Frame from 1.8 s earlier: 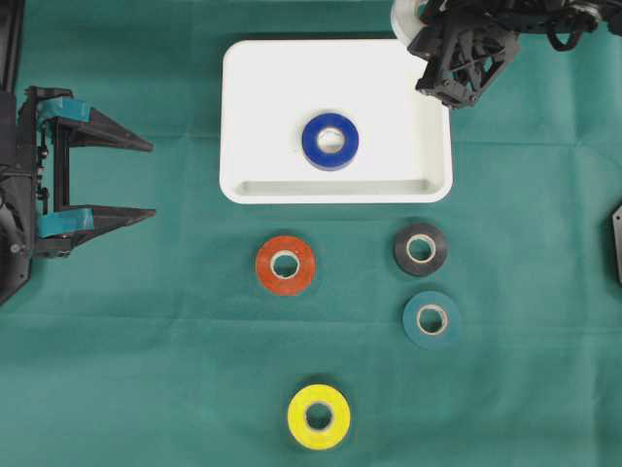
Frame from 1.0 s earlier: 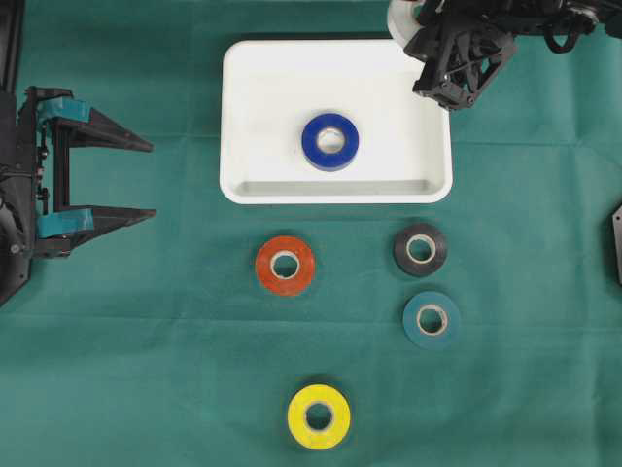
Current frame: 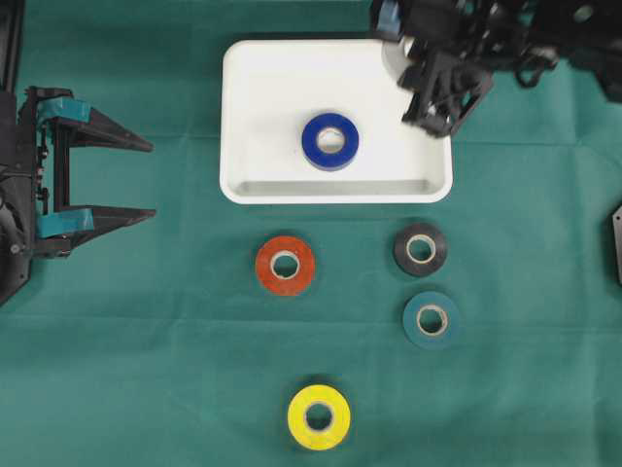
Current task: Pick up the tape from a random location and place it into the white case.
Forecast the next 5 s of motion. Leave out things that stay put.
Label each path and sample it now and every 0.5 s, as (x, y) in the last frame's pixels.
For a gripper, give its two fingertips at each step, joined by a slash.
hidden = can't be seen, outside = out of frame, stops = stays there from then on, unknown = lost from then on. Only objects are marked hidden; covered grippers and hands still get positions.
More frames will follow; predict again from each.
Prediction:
white tape roll: (415, 57) (405, 81) (396, 104) (392, 107) (392, 107) (392, 107) (392, 107) hidden (392, 107) stops
robot's right gripper: (393, 84)/(405, 60) (372, 121)/(382, 100) (372, 125)/(382, 105) (367, 139)/(391, 89) (380, 87)/(409, 28) (377, 88)/(406, 28) (347, 193)/(361, 125) (378, 197)/(391, 124) (481, 195)/(489, 117) (504, 224)/(507, 155) (502, 221)/(506, 154)

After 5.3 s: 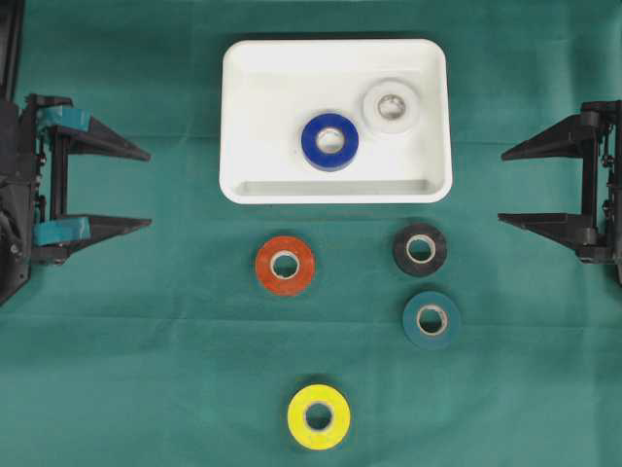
robot's left gripper: (149, 154)/(148, 228) (149, 226)/(130, 301) (151, 262)/(125, 336) (221, 279)/(197, 354) (308, 303)/(287, 381) (340, 305)/(323, 382) (337, 328)/(321, 402) (348, 342)/(332, 417) (344, 345)/(330, 420) (344, 345)/(330, 420) (339, 344)/(326, 417)

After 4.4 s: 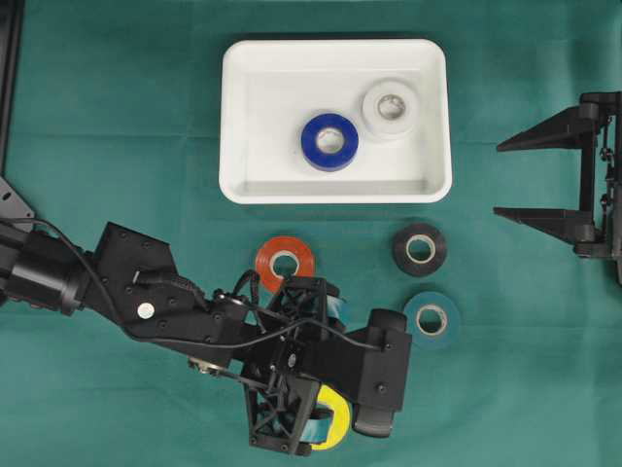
yellow tape roll: (319, 416) (319, 416) (319, 416) (319, 416) (317, 412) (315, 407) (316, 398) (309, 397) (287, 395) (268, 378) (261, 360)
robot's left gripper: (344, 345)/(330, 420) (342, 344)/(328, 417) (338, 347)/(325, 415) (331, 355)/(322, 420) (324, 354)/(315, 416) (321, 369)/(317, 391) (318, 370)/(315, 385) (310, 370)/(308, 385) (300, 365)/(297, 382) (281, 348)/(277, 367) (281, 315)/(276, 335)
robot's right gripper: (498, 215)/(502, 145) (496, 216)/(499, 146) (495, 217)/(498, 147) (489, 220)/(492, 150) (478, 226)/(480, 158) (478, 226)/(480, 158) stops

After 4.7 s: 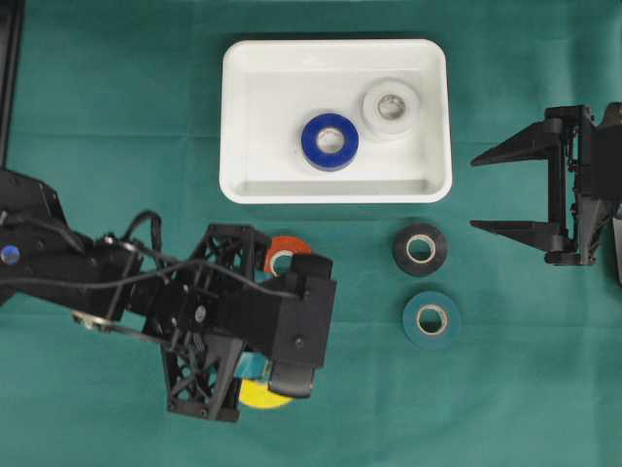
yellow tape roll: (262, 370) (261, 354) (262, 348) (262, 346) (250, 354) (230, 366) (229, 343) (253, 234) (258, 149) (258, 102) (257, 94)
robot's left gripper: (279, 330)/(275, 350) (280, 311)/(276, 331) (280, 307)/(276, 328) (280, 307)/(276, 327) (279, 310)/(275, 330) (237, 334)/(232, 354) (240, 307)/(236, 327) (259, 196)/(260, 214) (259, 98)/(264, 114) (253, 61)/(260, 77) (252, 62)/(259, 77)

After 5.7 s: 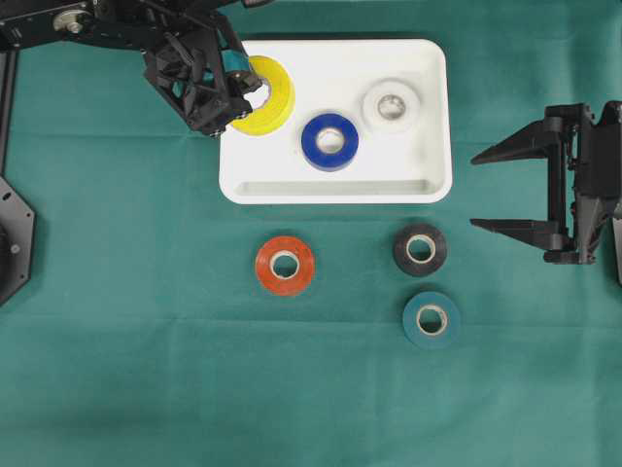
yellow tape roll: (256, 95) (259, 101) (262, 111) (264, 116) (265, 119) (271, 127) hidden hidden hidden (271, 127) (271, 127)
robot's left gripper: (250, 64)/(257, 80) (253, 71)/(259, 86) (253, 91)/(260, 103) (257, 95)/(264, 106) (255, 94)/(263, 108) (247, 75)/(273, 127) (236, 53)/(263, 111) (246, 69)/(269, 130) (283, 165)/(287, 234) (268, 165)/(272, 235) (252, 152)/(255, 226)
robot's right gripper: (474, 226)/(476, 158) (474, 226)/(476, 158) (474, 226)/(476, 158) (472, 227)/(474, 160) (472, 228)/(474, 160) (472, 228)/(473, 160) (470, 226)/(472, 158) (470, 226)/(472, 158) (469, 225)/(471, 157) (467, 223)/(470, 155) (465, 216)/(469, 146)

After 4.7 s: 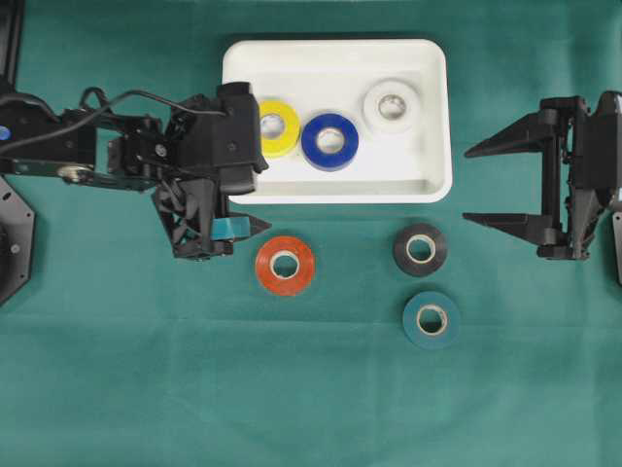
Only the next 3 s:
robot's left gripper: (266, 163)/(269, 233) (239, 145)/(240, 222) (180, 125)/(180, 210) (125, 119)/(124, 207) (106, 133)/(104, 217) (116, 154)/(114, 231) (118, 157)/(116, 233)
robot's right gripper: (467, 221)/(469, 151) (467, 211)/(471, 139) (487, 199)/(492, 123) (503, 192)/(510, 115) (511, 199)/(516, 126) (511, 215)/(513, 144) (508, 221)/(509, 150)

